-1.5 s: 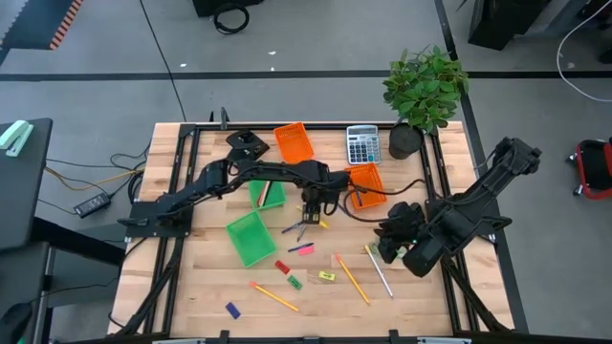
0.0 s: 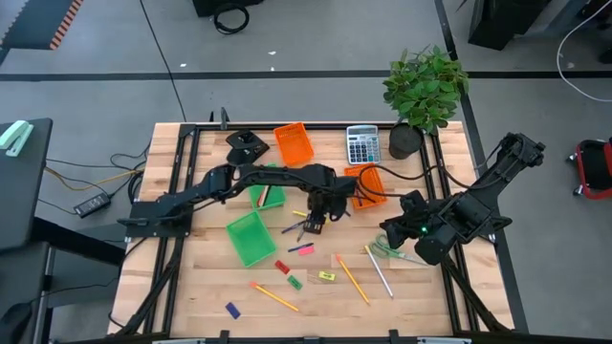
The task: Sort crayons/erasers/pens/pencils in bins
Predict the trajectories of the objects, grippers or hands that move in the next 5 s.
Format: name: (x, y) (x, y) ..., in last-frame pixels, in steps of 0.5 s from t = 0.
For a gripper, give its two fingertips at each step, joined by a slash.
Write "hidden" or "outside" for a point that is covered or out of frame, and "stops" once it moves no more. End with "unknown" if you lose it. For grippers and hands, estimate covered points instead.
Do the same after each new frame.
robot's left gripper: (322, 215)/(319, 223) (325, 213)/(323, 221) (325, 215)/(323, 222) (326, 217)/(326, 220) (327, 212)/(327, 214) (320, 199)/(320, 199) (316, 205)/(315, 210) (312, 214)/(311, 216) (316, 213)/(316, 215) stops

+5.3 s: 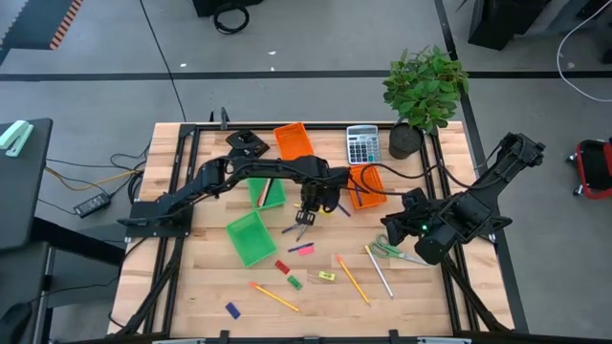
short yellow pencil: (313, 209) (313, 209) (313, 207) (313, 206) (312, 205) (309, 195) (301, 184) (285, 179) (269, 174) stops
robot's left gripper: (314, 209)/(313, 210) (321, 200)/(318, 209) (316, 201)/(314, 211) (318, 206)/(317, 210) (315, 205)/(315, 207) (314, 198)/(314, 200) (308, 175)/(308, 177) (285, 162)/(286, 164) (266, 168)/(267, 169) (262, 179)/(265, 180) (265, 180)/(270, 181)
robot's right gripper: (381, 220)/(386, 217) (381, 220)/(386, 217) (381, 220)/(386, 217) (383, 219)/(388, 216) (384, 223)/(389, 220) (384, 223)/(389, 220) (384, 221)/(388, 217) (380, 211)/(386, 209) (378, 205)/(384, 203) stops

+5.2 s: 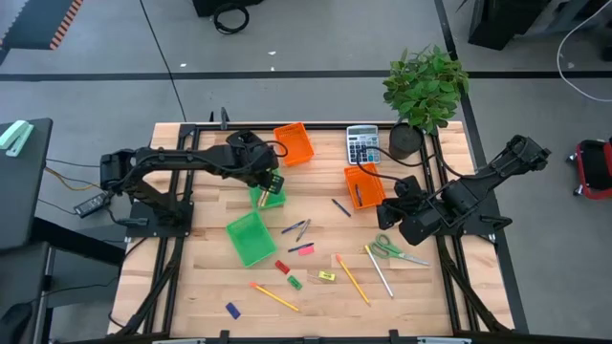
robot's left gripper: (264, 180)/(271, 182) (271, 188)/(276, 197) (283, 197)/(286, 207) (275, 183)/(277, 193) (273, 181)/(276, 190) (272, 182)/(274, 191) (266, 182)/(269, 190) (263, 182)/(265, 190) stops
robot's right gripper: (377, 207)/(383, 205) (373, 209)/(379, 207) (358, 219)/(364, 216) (329, 214)/(334, 210) (331, 207)/(335, 203) (331, 204)/(335, 199) (336, 203)/(340, 198) (335, 206)/(339, 201) (333, 208)/(336, 204) (335, 212)/(336, 210) (319, 205)/(320, 204)

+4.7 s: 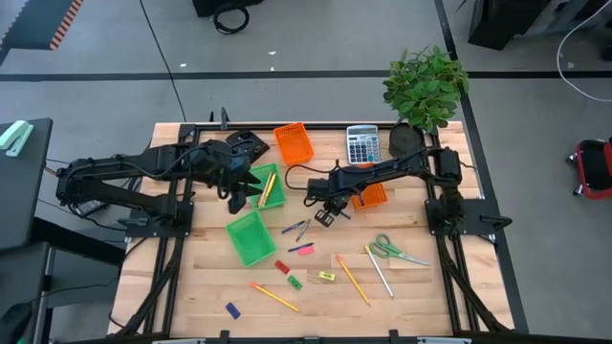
dark blue crayon: (340, 211) (349, 195) (358, 183) (367, 185) (368, 185) (368, 184) (368, 183) hidden (368, 183) stops
robot's left gripper: (261, 182)/(263, 192) (261, 178)/(263, 187) (261, 175)/(263, 183) (261, 175)/(263, 183) (261, 176)/(263, 183) (259, 162)/(262, 168) (260, 165)/(263, 172) (276, 199)/(278, 206) (279, 207)/(282, 213) (282, 209)/(284, 214) (283, 221)/(285, 225)
robot's right gripper: (333, 211)/(334, 209) (325, 194)/(326, 192) (353, 173)/(355, 172) (363, 178)/(365, 177) (362, 176)/(366, 175) (354, 186)/(359, 184) (330, 189)/(336, 188) (345, 196)/(351, 194) (370, 237)/(376, 233) (376, 276)/(382, 273) (385, 272)/(390, 270)

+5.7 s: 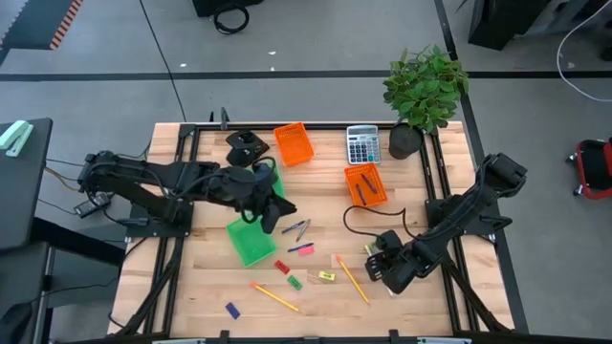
white pencil: (379, 271) (378, 273) (379, 271) hidden hidden hidden (261, 225) (252, 228) (249, 234) (245, 237) (245, 237)
robot's left gripper: (295, 207)/(296, 210) (298, 210)/(299, 213) (296, 220)/(297, 222) (295, 224)/(295, 227) (282, 206)/(283, 208) (250, 182)/(250, 183) (240, 180)/(240, 181) (240, 183)/(240, 184) stops
robot's right gripper: (376, 263)/(381, 261) (371, 267)/(376, 264) (373, 266)/(375, 265) (370, 264)/(371, 263) (346, 246)/(346, 245) (286, 213)/(287, 213) (250, 211)/(251, 210) (245, 216)/(245, 215) (247, 224)/(249, 221) (250, 231)/(254, 227) (309, 225)/(311, 219)

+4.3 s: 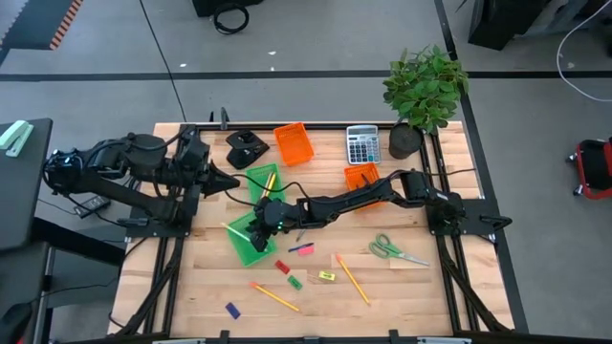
robot's left gripper: (240, 183)/(240, 184) (238, 186)/(238, 187) (236, 179)/(236, 179) (261, 203)/(264, 209) (283, 221)/(286, 230) (291, 210)/(292, 219) (283, 206)/(284, 215) (290, 205)/(293, 212) (291, 212)/(294, 219) (293, 215)/(295, 223) (294, 222)/(296, 230)
robot's right gripper: (247, 228)/(250, 223) (291, 233)/(294, 227) (335, 212)/(339, 205) (370, 231)/(374, 224) (378, 229)/(383, 223) (373, 220)/(380, 215) (373, 211)/(380, 204) (386, 203)/(392, 196) (384, 211)/(389, 205) (383, 209)/(389, 203) (382, 205)/(388, 200)

